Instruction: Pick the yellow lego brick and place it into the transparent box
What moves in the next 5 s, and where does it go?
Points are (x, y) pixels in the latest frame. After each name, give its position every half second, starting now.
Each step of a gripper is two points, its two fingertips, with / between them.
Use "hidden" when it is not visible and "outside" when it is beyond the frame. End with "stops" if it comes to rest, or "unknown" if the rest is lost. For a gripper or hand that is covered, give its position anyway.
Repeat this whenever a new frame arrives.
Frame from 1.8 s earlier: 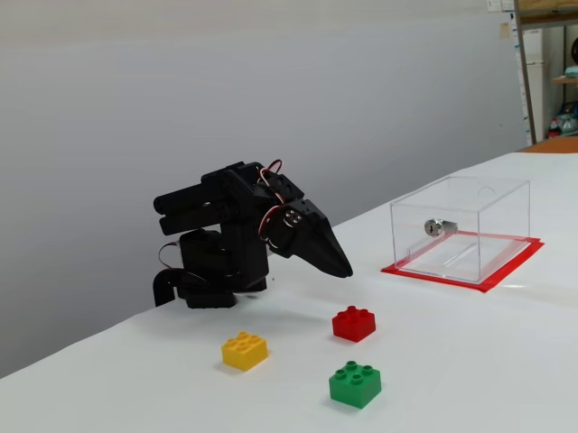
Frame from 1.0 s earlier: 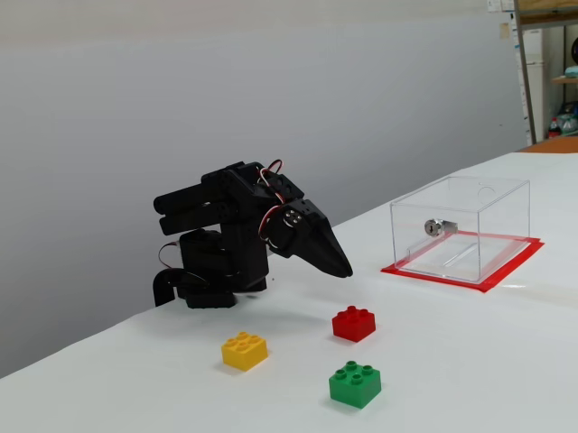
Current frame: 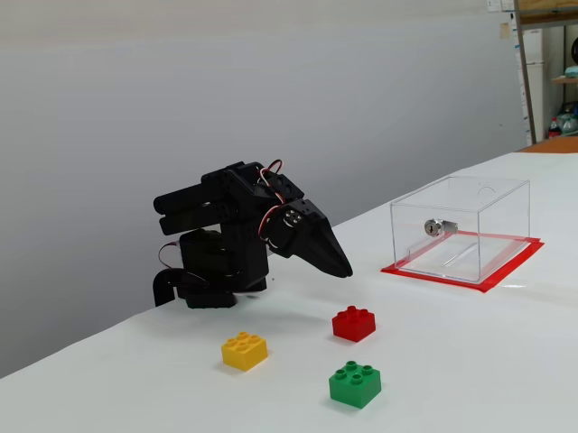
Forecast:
gripper: (343, 292)/(342, 292) (343, 292)/(342, 292) (343, 292)/(342, 292) (341, 294)/(340, 294) (336, 298)/(335, 298) (345, 274)/(345, 274) (317, 230)/(316, 230) (246, 260)/(245, 260) (234, 267)/(196, 272) (233, 294)/(189, 300) (253, 316)/(210, 324)

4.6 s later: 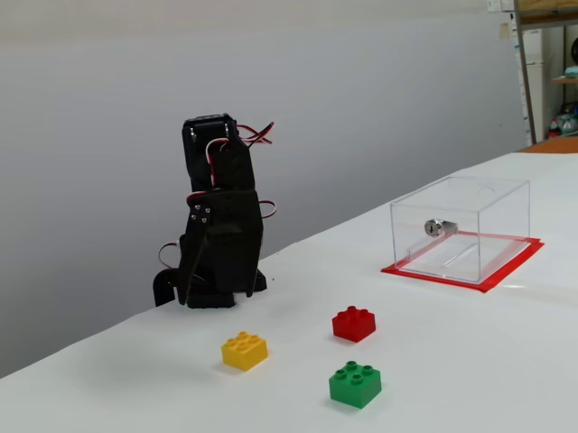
yellow lego brick: (245, 351) (245, 351) (245, 351) (245, 351) (245, 351) (245, 351) (245, 351) (250, 351) (281, 309) (328, 238) (395, 148)
gripper: (242, 298)/(198, 305) (254, 319)/(211, 327) (261, 323)/(220, 331) (251, 331)/(217, 335) (253, 333)/(219, 336) (258, 349)/(223, 349) (259, 359)/(224, 357) (260, 361)/(240, 360) (265, 358)/(246, 357) (335, 252)/(315, 263) (413, 144)/(403, 152)

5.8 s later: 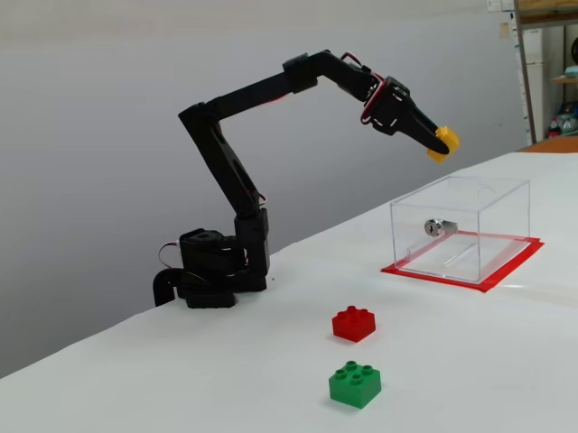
yellow lego brick: (443, 144) (451, 167) (450, 179) (458, 214) (468, 255) stops
gripper: (447, 142)/(448, 148) (454, 170)/(458, 176) (450, 169)/(455, 175) (450, 169)/(459, 180) (453, 163)/(462, 174) (459, 128)/(459, 128) (395, 140)/(395, 140) (351, 203)/(351, 203) (343, 257)/(343, 257) (345, 286)/(344, 286) (350, 285)/(350, 285)

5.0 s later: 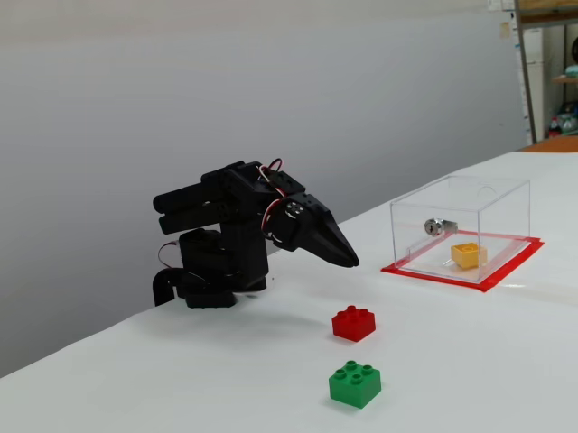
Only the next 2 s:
gripper: (350, 285)/(350, 285) (338, 296)/(338, 296) stops

